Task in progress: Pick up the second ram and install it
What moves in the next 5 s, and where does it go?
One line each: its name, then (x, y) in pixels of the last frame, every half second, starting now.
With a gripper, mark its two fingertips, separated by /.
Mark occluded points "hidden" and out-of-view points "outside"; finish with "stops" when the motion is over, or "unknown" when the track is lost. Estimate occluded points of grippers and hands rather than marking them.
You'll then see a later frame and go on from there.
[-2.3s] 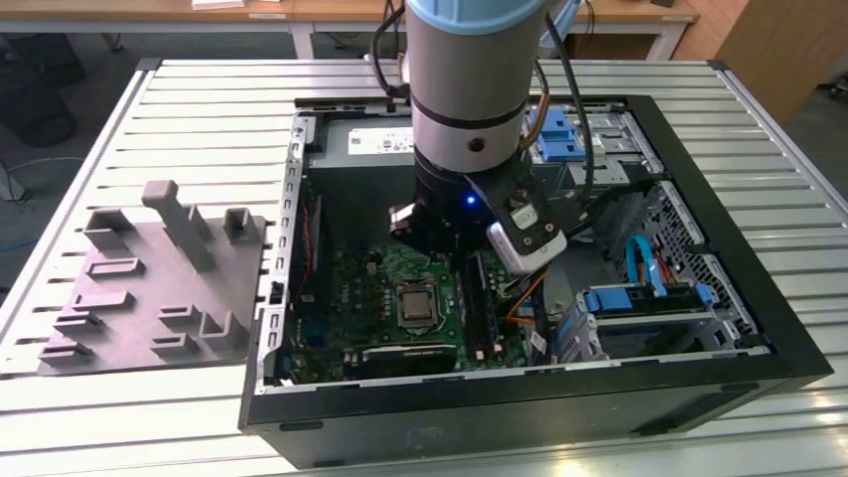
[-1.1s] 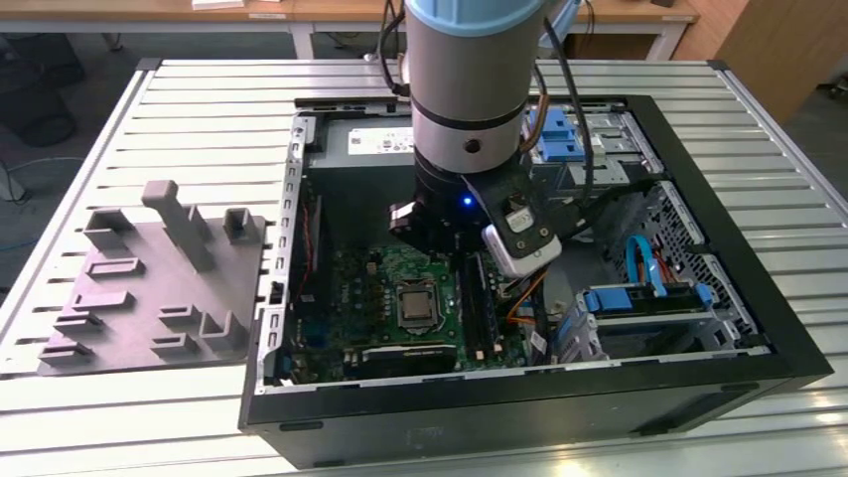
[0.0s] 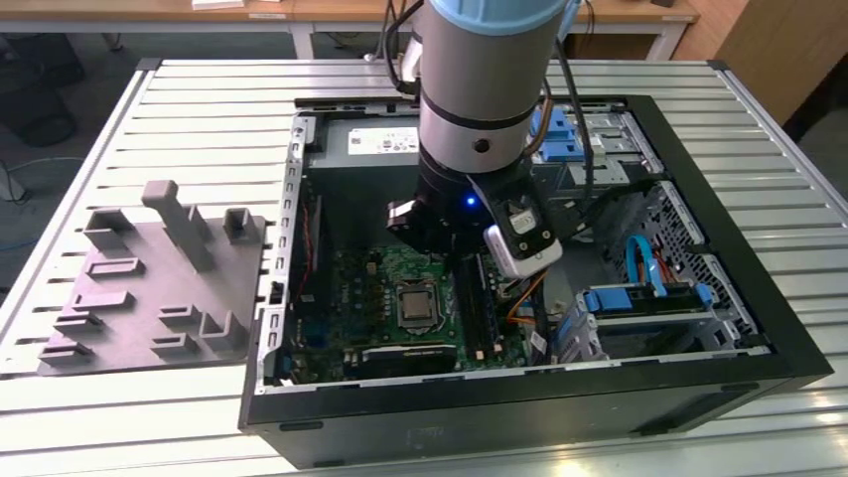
black RAM stick: (458, 278) (459, 279) (462, 281) (464, 285) (465, 288) (465, 290) (465, 291) stops
gripper: (453, 271)/(450, 271) (455, 272)/(451, 272) (459, 273)/(456, 273) (464, 278)/(461, 278) (466, 282)/(462, 282) (466, 284)/(463, 284) (467, 287)/(464, 287) (469, 289)/(465, 289) (471, 291)/(467, 291) stops

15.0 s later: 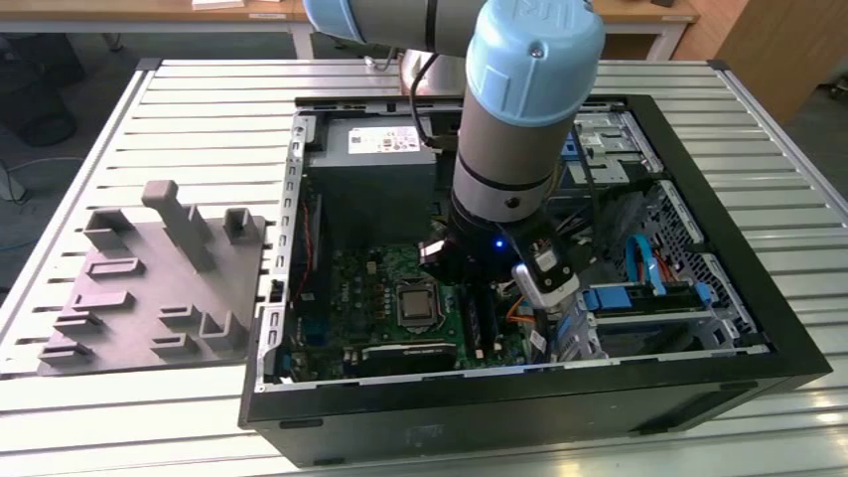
gripper: (474, 296)/(470, 296) (474, 296)/(470, 296) (477, 296)/(467, 296) (477, 293)/(468, 294) (480, 284)/(470, 284) (478, 274)/(475, 275) stops

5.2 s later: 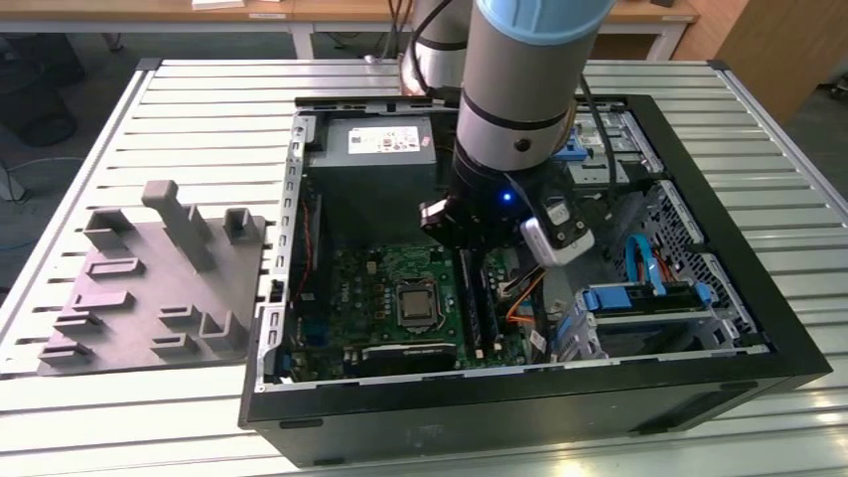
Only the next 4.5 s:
gripper: (475, 266)/(475, 266) (472, 260)/(472, 260) (468, 255)/(468, 255) stops

